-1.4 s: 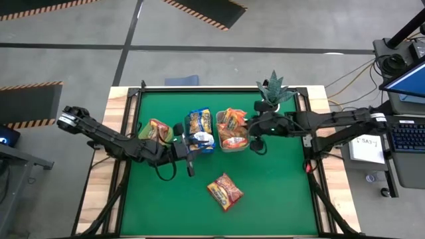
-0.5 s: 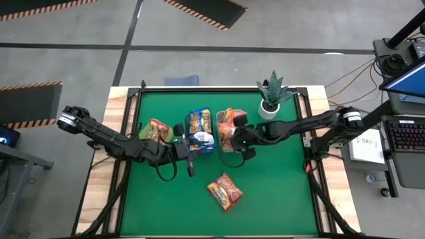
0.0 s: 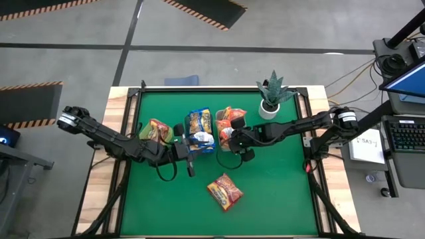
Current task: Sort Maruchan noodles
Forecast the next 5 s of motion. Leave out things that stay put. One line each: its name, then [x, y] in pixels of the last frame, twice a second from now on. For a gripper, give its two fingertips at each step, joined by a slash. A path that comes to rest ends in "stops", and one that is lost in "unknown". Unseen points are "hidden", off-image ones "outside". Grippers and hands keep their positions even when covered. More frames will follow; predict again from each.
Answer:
robot's left gripper: [209, 142]/[209, 144] [209, 142]/[209, 144] [209, 142]/[209, 144] [209, 142]/[209, 144] [209, 143]/[209, 145] [209, 143]/[209, 146] [209, 158]/[210, 160] [220, 176]/[221, 182] [219, 179]/[222, 190] stops
robot's right gripper: [233, 141]/[233, 140] [236, 136]/[236, 136] [237, 136]/[237, 135] [237, 137]/[237, 132] [237, 138]/[237, 128] [241, 153]/[241, 143] [247, 161]/[247, 149] [255, 156]/[254, 144] [257, 157]/[256, 146] stops

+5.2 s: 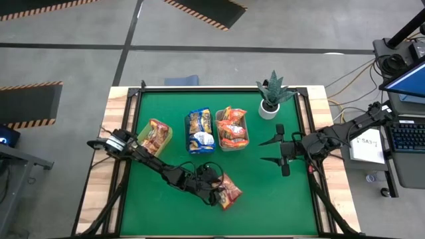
red Maruchan noodle packet: [225, 191] [223, 189] [217, 176] [177, 142] [159, 137] [157, 137] [157, 137] [155, 138] [154, 140] stops
robot's left gripper: [220, 181]/[223, 188] [223, 185]/[223, 185] [220, 175]/[220, 175] [175, 135]/[175, 135] [154, 131]/[154, 131] [153, 134]/[153, 134] [152, 131]/[156, 134] [156, 130]/[159, 132] [150, 132]/[150, 132] [151, 134]/[151, 134] [155, 129]/[155, 129]

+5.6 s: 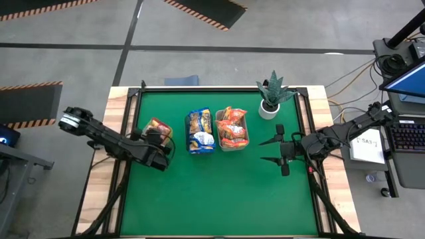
robot's left gripper: [159, 133]/[159, 133] [156, 131]/[156, 131] [159, 132]/[159, 132] [158, 125]/[158, 125] [159, 128]/[159, 128] [162, 122]/[162, 122] [161, 126]/[161, 126] [159, 124]/[159, 124] [149, 131]/[149, 131] stops

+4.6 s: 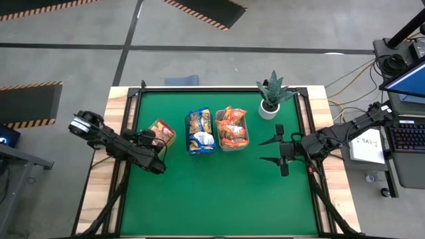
robot's left gripper: [145, 131]/[145, 131] [146, 131]/[146, 131] [170, 126]/[170, 126] [193, 152]/[193, 152] [181, 134]/[181, 134] [170, 129]/[170, 129] [170, 142]/[170, 142] [168, 131]/[168, 131] stops
robot's right gripper: [259, 157]/[258, 146] [259, 157]/[258, 146] [262, 156]/[261, 144] [269, 151]/[269, 140] [280, 146]/[280, 134] [278, 145]/[278, 134] [272, 150]/[272, 141] [271, 138]/[273, 132] [272, 130]/[275, 125] [272, 129]/[274, 125] [268, 134]/[269, 128]

